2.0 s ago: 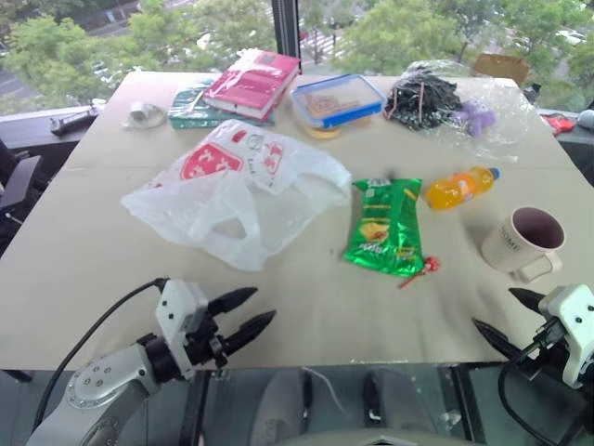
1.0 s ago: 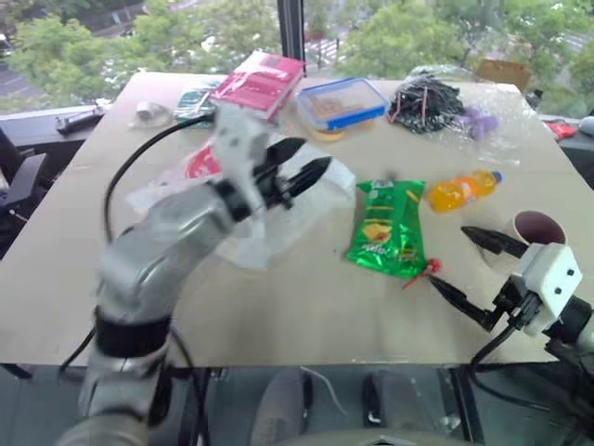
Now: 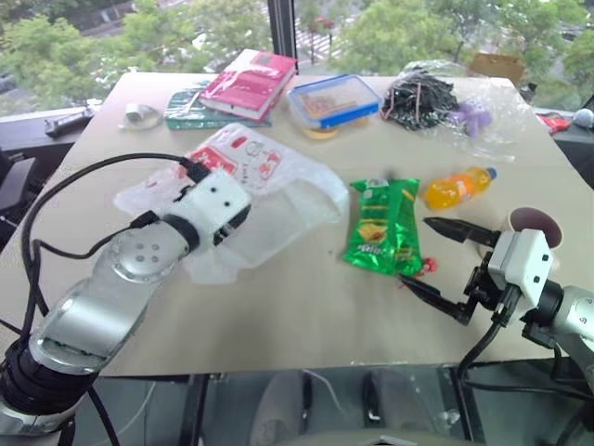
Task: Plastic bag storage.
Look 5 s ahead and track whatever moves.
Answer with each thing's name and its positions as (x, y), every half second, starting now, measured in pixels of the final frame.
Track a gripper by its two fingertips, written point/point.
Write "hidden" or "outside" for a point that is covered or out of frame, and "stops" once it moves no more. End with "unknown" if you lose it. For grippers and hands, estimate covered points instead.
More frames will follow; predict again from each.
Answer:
white plastic bag with red print: (232, 197) (233, 197) (234, 198) (257, 188) (259, 187) (260, 187) (260, 187) (257, 187) (253, 188) (249, 189) (255, 188)
red lollipop: (420, 271) (420, 271) (420, 271) (417, 269) (417, 269) (421, 272) (423, 274) (384, 247) (336, 212) (288, 177) (297, 170)
green chip packet: (382, 228) (382, 228) (382, 228) (380, 226) (380, 226) (381, 226) (380, 226) (377, 225) stops
beige mug: (520, 242) (520, 242) (520, 242) (515, 239) (515, 239) (517, 240) (515, 239) stops
orange soda bottle: (458, 187) (458, 187) (458, 187) (453, 185) (453, 185) (454, 185) (453, 185) (449, 184) stops
left gripper: (247, 204)/(251, 206) (243, 207)/(247, 210) (239, 211)/(243, 214) (240, 162)/(242, 164) (239, 153)/(240, 156) (240, 151)/(241, 154) (241, 151)/(242, 153) (243, 149)/(244, 152) (245, 148)/(246, 151) (248, 147)/(249, 150) (257, 148)/(259, 151)
right gripper: (397, 275)/(423, 219) (396, 276)/(422, 222) (393, 281)/(419, 226) (387, 260)/(416, 214) (373, 249)/(407, 224) (400, 256)/(420, 241) (420, 260)/(430, 253) (376, 230)/(390, 222) (320, 189)/(342, 181) (265, 149)/(293, 139) (316, 192)/(353, 182)

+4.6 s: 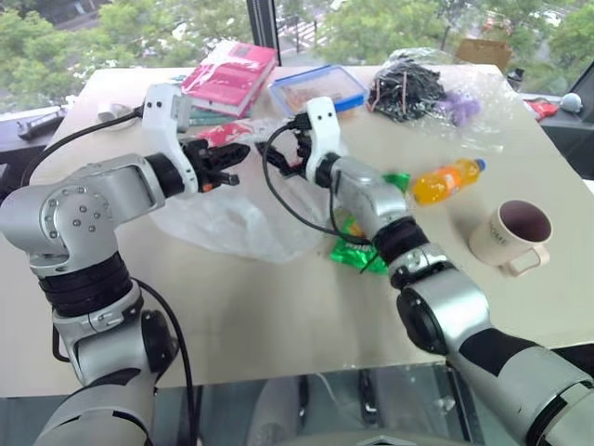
white plastic bag with red print: (249, 189) (256, 188) (261, 188) (252, 188) (251, 189) (256, 189) (262, 189) (256, 188) (247, 185) (234, 180) (241, 179)
red lollipop: (291, 174) (298, 169) (302, 166) (293, 170) (295, 170) (300, 169) (303, 168) (299, 169) (293, 170) (281, 174) hidden
green chip packet: (371, 223) (375, 224) (375, 223) (363, 221) (356, 223) (354, 232) (348, 249) (340, 249) (327, 247) (304, 238) (294, 209)
left gripper: (249, 146)/(251, 149) (260, 148)/(261, 151) (268, 150)/(269, 153) (264, 148)/(266, 151) (261, 148)/(262, 151) (261, 149)/(262, 152) (265, 151)/(266, 154) (266, 152)/(267, 155) stops
right gripper: (255, 144)/(295, 133) (331, 204)/(368, 194) (388, 253)/(420, 243) (373, 254)/(387, 248) (374, 254)/(379, 249) (373, 257)/(380, 251) (367, 263)/(380, 253) (374, 251)/(380, 248) (361, 235)/(367, 232) (344, 222)/(347, 218) (327, 195)/(330, 192)

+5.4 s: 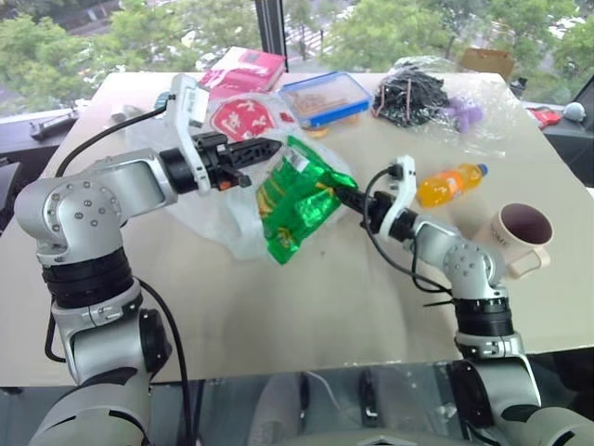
white plastic bag with red print: (238, 172) (230, 171) (220, 174) (225, 179) (216, 190) (247, 178) (251, 183) (239, 188) (239, 188) (291, 146) (299, 130)
green chip packet: (299, 196) (288, 194) (280, 195) (271, 216) (247, 212) (265, 206) (281, 209) (275, 212) (275, 216) (322, 177) (325, 160)
left gripper: (281, 142)/(282, 145) (285, 152)/(285, 155) (290, 177)/(291, 179) (293, 163)/(295, 165) (294, 188)/(295, 190) (330, 151)/(332, 153) (283, 120)/(285, 123) (283, 175)/(284, 177) (283, 172)/(284, 175) (252, 84)/(253, 87) (270, 66)/(272, 70)
right gripper: (333, 192)/(336, 189) (313, 177)/(315, 173) (308, 170)/(311, 166) (296, 195)/(299, 191) (277, 171)/(280, 167) (290, 178)/(294, 173) (357, 163)/(394, 143) (329, 192)/(358, 172) (301, 177)/(327, 166) (355, 97)/(358, 94) (358, 48)/(362, 45)

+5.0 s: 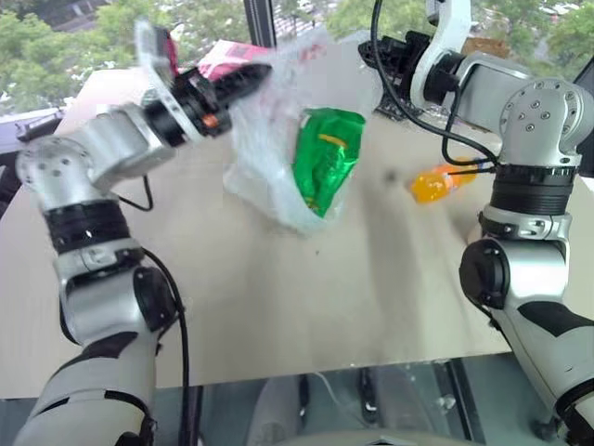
white plastic bag with red print: (299, 130) (283, 79) (282, 85) (312, 121) (342, 158) (345, 160) (345, 160) (343, 160) (332, 157) (317, 158) (315, 160)
green chip packet: (325, 160) (323, 111) (328, 119) (346, 151) (364, 183) (364, 185) (364, 185) (364, 185) (357, 188) (347, 189) (349, 184)
beige mug: (508, 234) (508, 232) (511, 235) (515, 238) (520, 241) (520, 239) (518, 237) (507, 223) (390, 176) (318, 161) hidden
orange soda bottle: (445, 179) (444, 177) (448, 179) (454, 182) (459, 184) (458, 186) (458, 186) (458, 186) (453, 184) stops
left gripper: (270, 66)/(272, 70) (213, 0)/(215, 5) (221, 40)/(223, 40) (283, 89)/(284, 91) (344, 138)/(345, 141) (347, 125)/(348, 128) (342, 121)/(343, 123) (338, 120)/(339, 123) (341, 115)/(342, 118) (335, 118)/(336, 121) (321, 112)/(322, 115)
right gripper: (358, 48)/(362, 45) (394, 0)/(398, 0) (410, 55)/(427, 48) (438, 124)/(472, 107) (466, 192)/(517, 166) (520, 255)/(569, 246) (529, 260)/(563, 250) (519, 246)/(525, 243) (401, 197)/(407, 193) (322, 165)/(328, 160) (301, 185)/(318, 160)

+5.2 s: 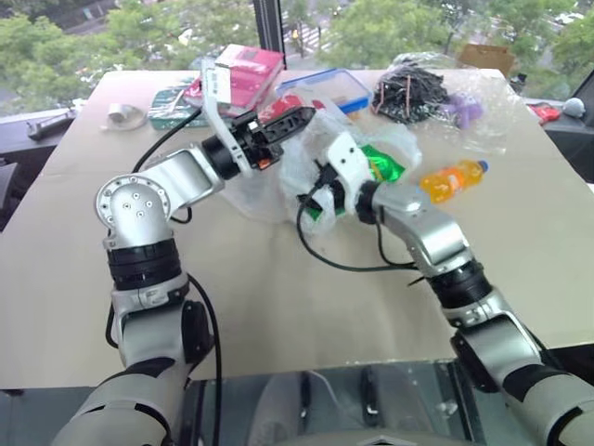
orange soda bottle: (452, 181) (453, 183) (456, 185) (461, 194) (466, 205) (457, 212) (437, 209) (418, 206) (430, 209) (422, 214) (350, 199)
left gripper: (315, 109)/(316, 111) (304, 102)/(306, 104) (305, 106)/(306, 109) (305, 107)/(306, 110) (305, 108)/(306, 111) (307, 107)/(309, 110) (308, 107)/(310, 110) (310, 107)/(311, 110) (312, 105)/(314, 108) (314, 101)/(315, 104) (319, 118)/(320, 120)
right gripper: (297, 197)/(320, 164) (417, 170)/(454, 149) (443, 159)/(483, 151) (446, 171)/(482, 164) (449, 188)/(481, 180) (420, 191)/(448, 183) (408, 196)/(434, 186) (396, 201)/(420, 189) (411, 216)/(438, 202) (403, 228)/(432, 214) (335, 209)/(353, 193)

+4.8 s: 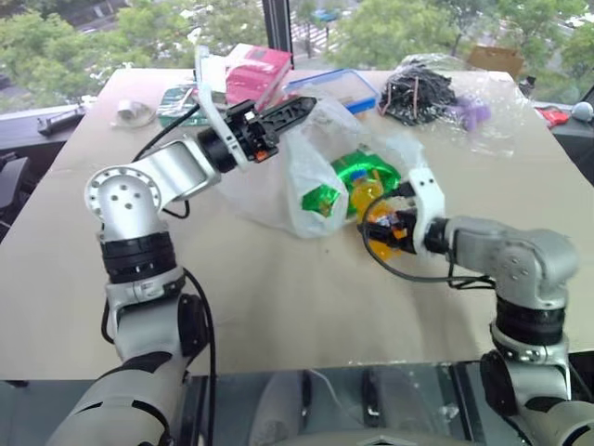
white plastic bag with red print: (316, 167) (308, 172) (302, 171) (304, 173) (300, 174) (297, 164) (317, 126) (336, 88) (360, 73) (381, 133) (382, 206)
green chip packet: (351, 187) (342, 183) (348, 179) (354, 175) (350, 179) (357, 170) (371, 140) (386, 111) (407, 101) (415, 166) (408, 242)
orange soda bottle: (374, 215) (314, 177) (306, 190) hidden hidden hidden hidden hidden (347, 152) hidden (357, 209)
left gripper: (316, 98)/(316, 100) (325, 148)/(326, 151) (303, 119)/(304, 122) (306, 117)/(307, 120) (294, 197)/(301, 205) (311, 230)/(323, 251) (282, 141)/(291, 154) (254, 53)/(259, 58) (273, 0)/(276, 0) (314, 65)/(317, 66) (337, 162)/(339, 164)
right gripper: (357, 228)/(379, 214) (301, 180)/(316, 163) (330, 171)/(364, 144) (385, 164)/(411, 141) (396, 175)/(401, 154) (408, 157)/(413, 142) (444, 97)/(448, 87) (480, 36)/(484, 33) (516, 8)/(519, 4) (505, 110)/(512, 98) (459, 249)/(473, 226)

